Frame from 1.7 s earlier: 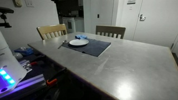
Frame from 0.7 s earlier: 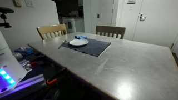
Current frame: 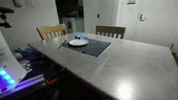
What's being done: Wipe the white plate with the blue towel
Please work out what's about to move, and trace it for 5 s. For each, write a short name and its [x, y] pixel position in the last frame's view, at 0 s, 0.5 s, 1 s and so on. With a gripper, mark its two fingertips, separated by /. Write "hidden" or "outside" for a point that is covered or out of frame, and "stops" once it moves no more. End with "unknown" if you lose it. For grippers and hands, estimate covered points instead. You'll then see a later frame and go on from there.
gripper: [62, 0]/outside [66, 3]/[61, 1] [68, 6]/[63, 4] [74, 6]/[68, 5] [79, 8]/[71, 7] [80, 9]/[72, 8] [85, 14]/[77, 14] [86, 18]/[78, 17] [84, 20]/[76, 19] [82, 26]/[75, 25] [83, 31]/[76, 29]

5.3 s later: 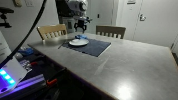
gripper: [83, 33]/[76, 32] [82, 36]/[76, 34] [81, 36]/[74, 34] [82, 37]/[75, 35] [81, 37]/[77, 36] [80, 38]/[79, 37] [80, 37]/[79, 37] [80, 34]/[79, 34] [81, 33]/[81, 33] [82, 35]/[81, 35] [82, 35]/[82, 35]

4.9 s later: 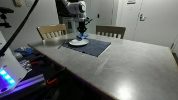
blue towel: [82, 36] [81, 38] [79, 40] [78, 41] [76, 42] [74, 42] [74, 43] [76, 43] [80, 42] [79, 41] [74, 42]
gripper: [82, 36]/[82, 36] [82, 34]/[81, 34] [79, 38]/[78, 38] [79, 42]/[78, 41] [77, 42]/[76, 42] [75, 43]/[74, 43] [74, 44]/[74, 44] [76, 44]/[76, 44] [80, 42]/[80, 42] [80, 41]/[79, 41] [75, 42]/[74, 42]

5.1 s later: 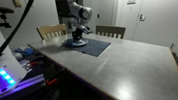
blue towel: [73, 42] [72, 42] [75, 42] [76, 42] [74, 42] [74, 42] [77, 42] [81, 42] [81, 42] [78, 42] [79, 40]
gripper: [74, 42]/[74, 42] [73, 44]/[73, 44] [75, 44]/[74, 43] [78, 42]/[77, 42] [74, 42]/[74, 42] [74, 44]/[74, 43] [77, 44]/[77, 44] [82, 44]/[82, 44] [82, 42]/[82, 42] [78, 44]/[77, 43] [79, 43]/[79, 43]

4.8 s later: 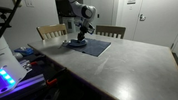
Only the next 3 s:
blue towel: [78, 42] [80, 38] [83, 33] [82, 28] [81, 31] [81, 36] [80, 37]
gripper: [78, 44]/[78, 44] [81, 41]/[81, 41] [83, 32]/[83, 32] [82, 26]/[82, 26] [82, 30]/[81, 30] [80, 35]/[80, 35] [81, 36]/[79, 36]

